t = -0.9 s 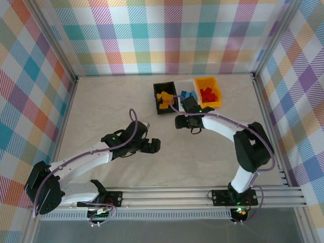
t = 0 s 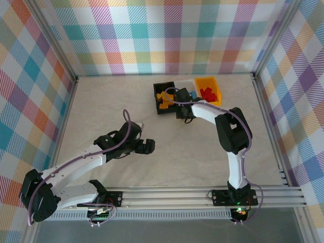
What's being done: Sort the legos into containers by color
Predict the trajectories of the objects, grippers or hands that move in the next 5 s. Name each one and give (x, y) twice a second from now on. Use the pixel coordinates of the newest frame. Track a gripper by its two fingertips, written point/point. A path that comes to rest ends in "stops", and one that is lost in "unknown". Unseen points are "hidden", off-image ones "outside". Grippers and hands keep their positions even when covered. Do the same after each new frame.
robot's left gripper: (134, 142)/(151, 144) (133, 143)/(150, 145) (135, 143)/(152, 145) (131, 144)/(149, 146) (130, 144)/(148, 146) (122, 136)/(141, 136) (117, 130)/(136, 130) (108, 124)/(128, 124) (88, 118)/(107, 113) (97, 121)/(115, 118) (100, 122)/(118, 120)
robot's right gripper: (180, 114)/(188, 114) (188, 119)/(193, 119) (205, 92)/(212, 92) (205, 84)/(211, 85) (203, 84)/(210, 86) (206, 74)/(223, 77) (215, 111)/(235, 108) (211, 123)/(229, 120) (209, 120)/(227, 117) stops

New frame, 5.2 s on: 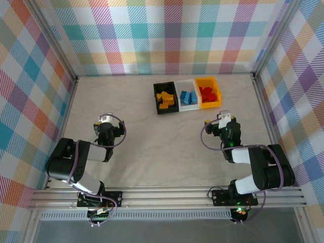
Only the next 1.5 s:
robot's right gripper: (209, 120)/(226, 117) (208, 122)/(225, 119) (214, 113)/(231, 112) (213, 116)/(230, 115)

